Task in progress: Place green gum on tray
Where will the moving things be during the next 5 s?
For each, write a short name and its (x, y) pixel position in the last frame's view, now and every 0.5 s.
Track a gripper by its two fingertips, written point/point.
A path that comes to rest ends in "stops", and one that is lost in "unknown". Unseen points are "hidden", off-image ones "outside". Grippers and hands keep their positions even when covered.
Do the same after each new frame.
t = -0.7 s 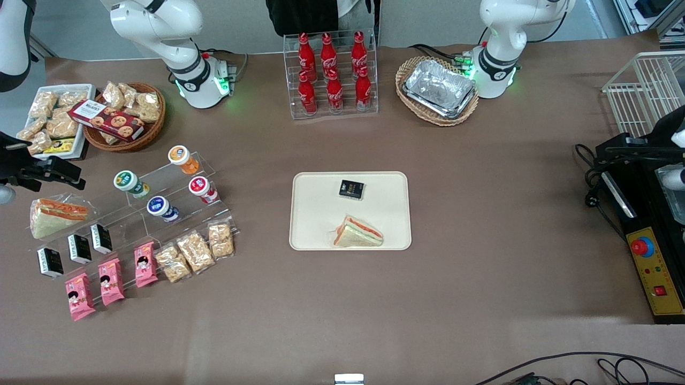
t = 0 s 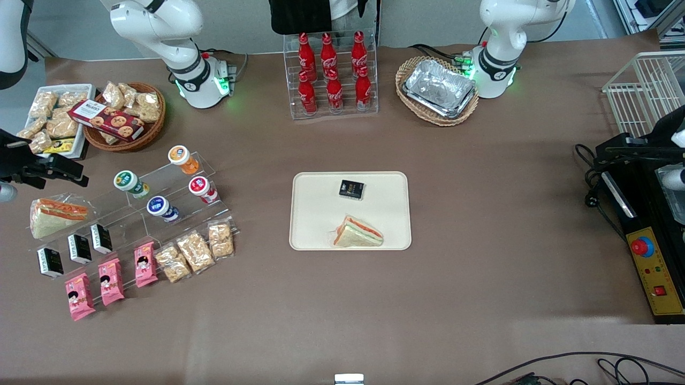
green-lidded gum bottle: (131, 184) (131, 184) (131, 184) (131, 184) (131, 184) (131, 184) (127, 182) (110, 168) (93, 143) (176, 158) (260, 174)
gripper: (48, 185)/(87, 182) (45, 155)/(82, 151) (59, 140)/(94, 136) (99, 173)/(130, 171) (115, 188)/(144, 187) (117, 188)/(143, 187) (121, 187)/(139, 186) (85, 173)/(106, 172) (75, 137)/(101, 137) (209, 135)/(231, 138) (292, 170)/(311, 173)

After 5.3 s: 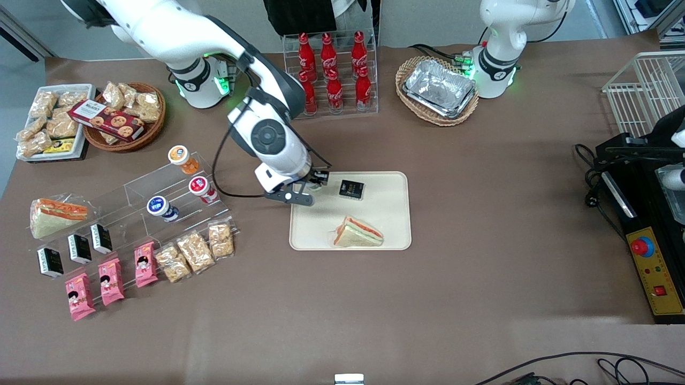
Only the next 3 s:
gripper: (303, 180)/(321, 182) (311, 182)/(328, 183) (305, 188)/(326, 190) (281, 190)/(311, 195) (166, 182)/(202, 184) (85, 171)/(124, 171) (39, 167)/(79, 166)

